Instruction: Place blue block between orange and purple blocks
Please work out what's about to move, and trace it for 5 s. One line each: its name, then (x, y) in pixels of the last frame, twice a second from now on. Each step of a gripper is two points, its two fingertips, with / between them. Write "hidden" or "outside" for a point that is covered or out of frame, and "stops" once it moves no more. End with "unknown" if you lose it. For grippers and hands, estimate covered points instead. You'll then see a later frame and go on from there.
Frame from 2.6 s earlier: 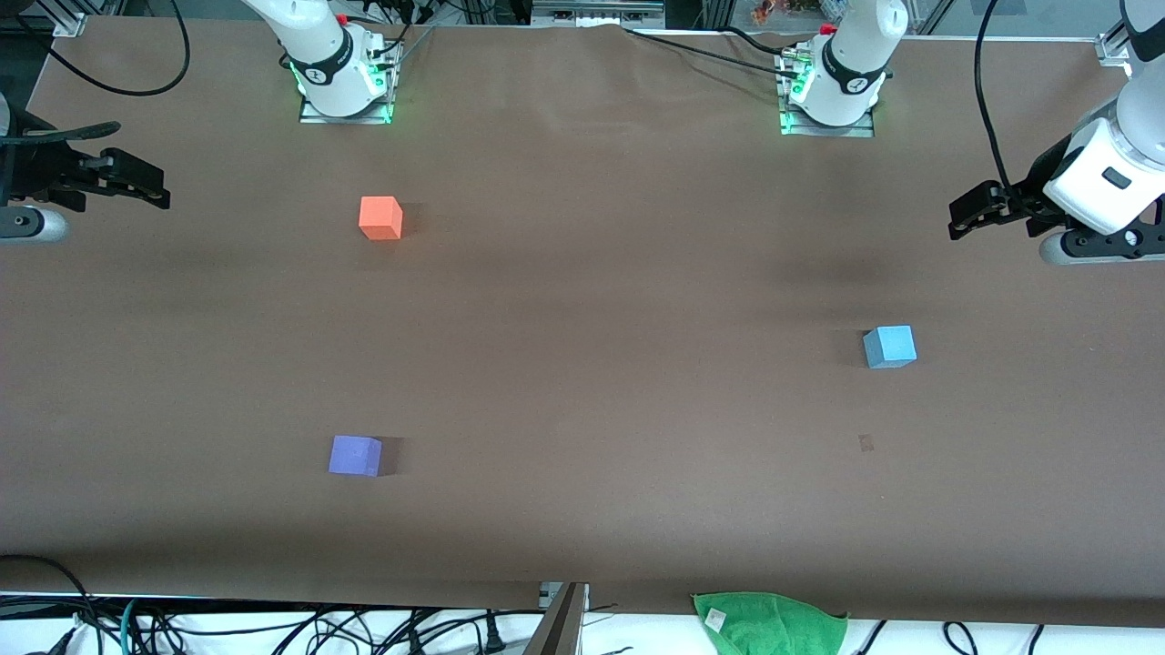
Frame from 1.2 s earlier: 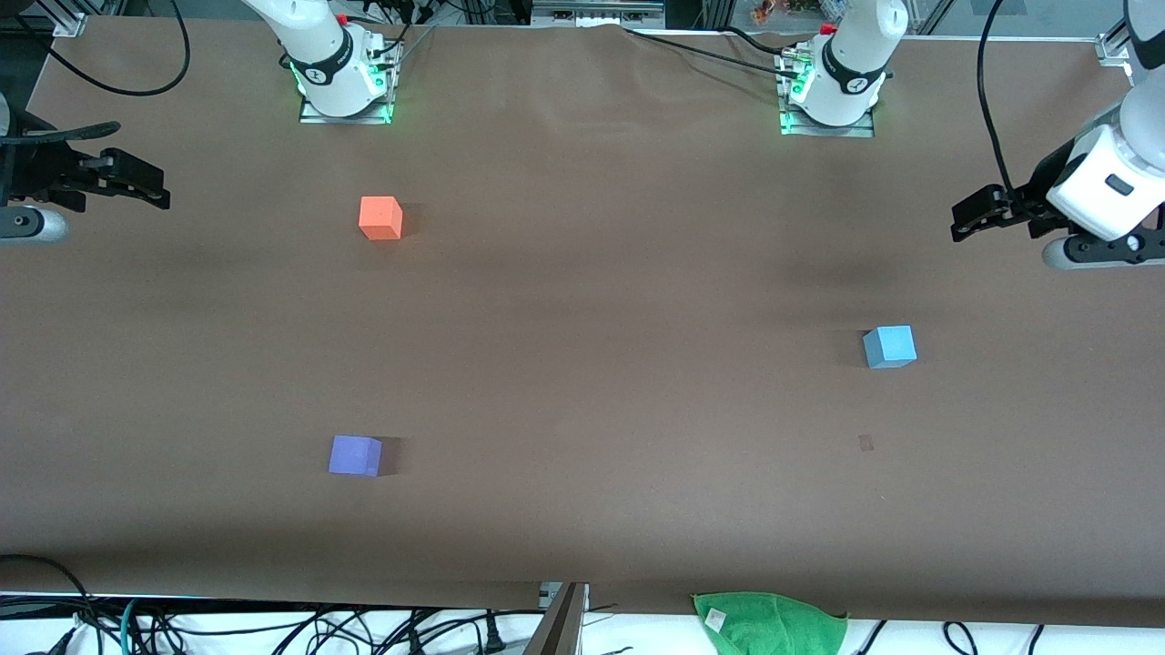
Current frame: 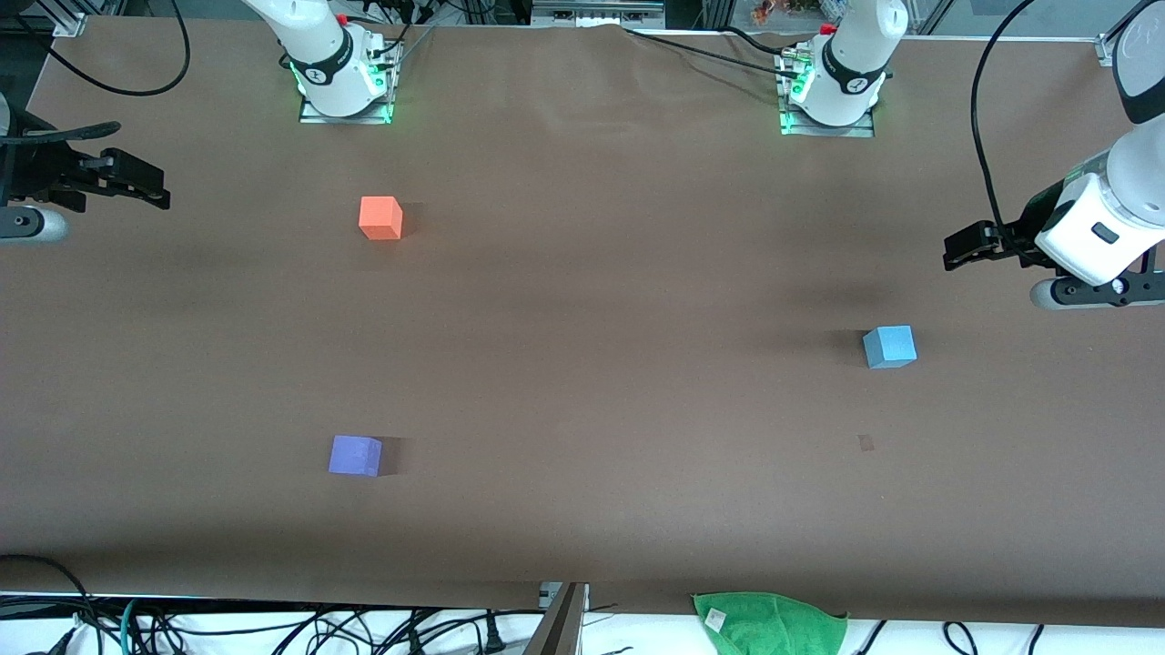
robot's left gripper: (949, 262)/(1018, 259) (943, 266)/(1011, 262) (918, 306)/(977, 300) (890, 350)/(942, 346) (869, 346)/(918, 347) (859, 345)/(903, 346) (862, 346)/(891, 349) (759, 323)/(792, 329) (605, 303)/(634, 306) (597, 317)/(625, 319) (596, 326)/(644, 325)
robot's right gripper: (88, 204)/(165, 202) (88, 204)/(165, 202) (88, 205)/(165, 202) (88, 205)/(165, 202) (88, 205)/(165, 202) (88, 205)/(165, 202) (88, 205)/(165, 202) (88, 205)/(165, 202) (87, 205)/(164, 203) (88, 206)/(165, 204) (107, 218)/(180, 214)

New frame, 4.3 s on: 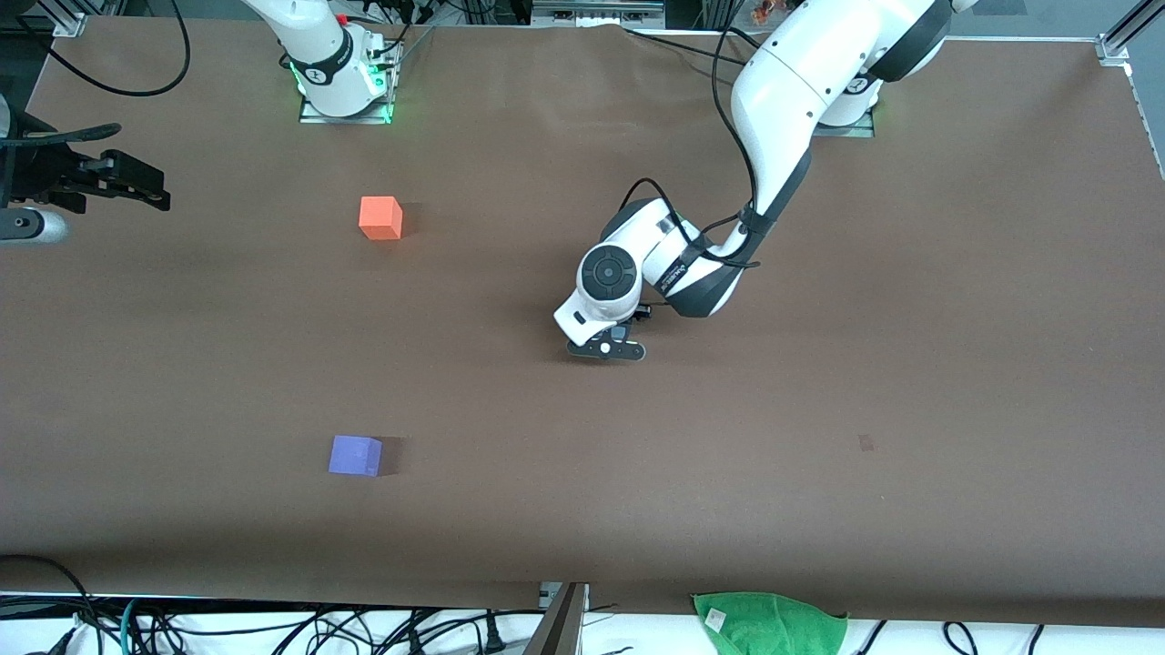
robot's left gripper: (596, 312)/(623, 314) (596, 321)/(633, 321) (630, 322)/(683, 318) (808, 328)/(870, 304) (977, 321)/(1048, 311) (1062, 289)/(1145, 291) (1054, 264)/(1136, 257) (1033, 241)/(1105, 233) (979, 249)/(1050, 246) (989, 249)/(1059, 245) (991, 249)/(1061, 245)
robot's right gripper: (88, 206)/(165, 203) (94, 211)/(170, 208) (113, 227)/(185, 223) (173, 254)/(241, 245) (333, 285)/(397, 282) (483, 309)/(540, 312) (547, 311)/(599, 313) (578, 316)/(627, 318) (587, 317)/(635, 318) stops

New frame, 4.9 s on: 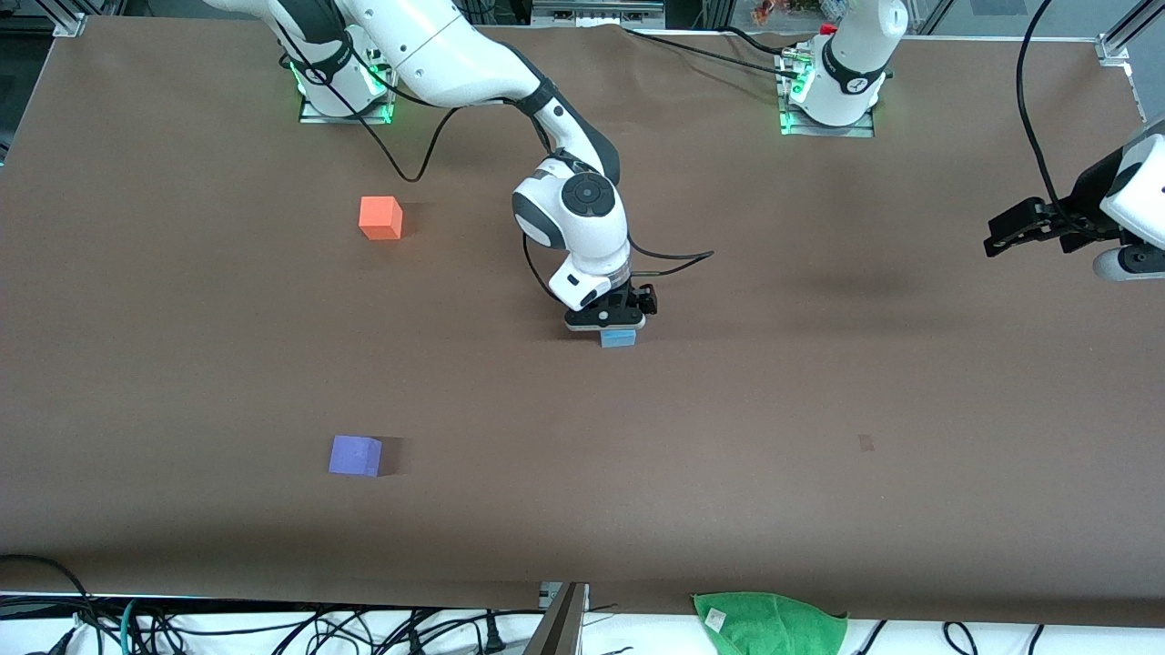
light blue block: (617, 324) (605, 325) (592, 327) (526, 327) (416, 327) (359, 320) (356, 319) (362, 321) stops
robot's left gripper: (990, 249)/(1060, 245) (994, 250)/(1064, 245) (998, 250)/(1068, 244) (1007, 251)/(1077, 244) (1010, 251)/(1080, 244) stops
robot's right gripper: (592, 322)/(639, 321) (603, 327)/(632, 327) (598, 329)/(627, 330) (512, 326)/(545, 328) (400, 323)/(434, 326) (334, 313)/(367, 316) (340, 313)/(371, 314) (346, 321)/(375, 320) (350, 326)/(379, 325) (351, 327)/(381, 326) (339, 327)/(388, 323)

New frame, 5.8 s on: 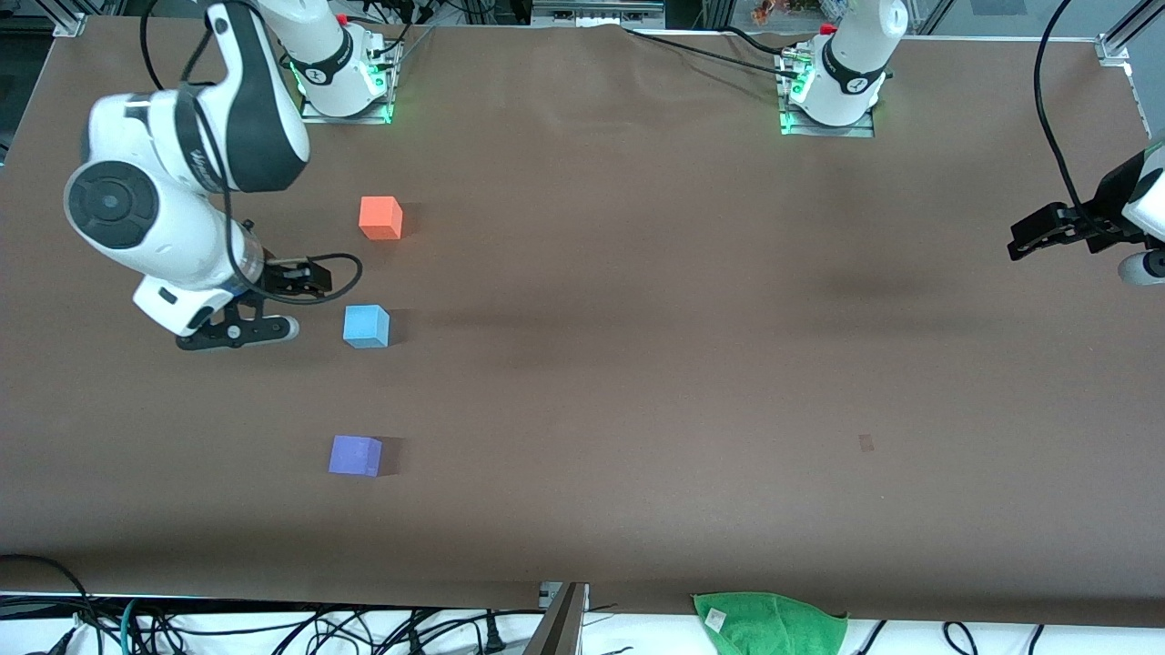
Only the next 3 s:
robot's right gripper: (252, 299)/(315, 291) (194, 256)/(265, 248) (159, 228)/(234, 219) (108, 210)/(184, 203) (85, 183)/(161, 178) (103, 185)/(178, 179) (103, 188)/(178, 182)

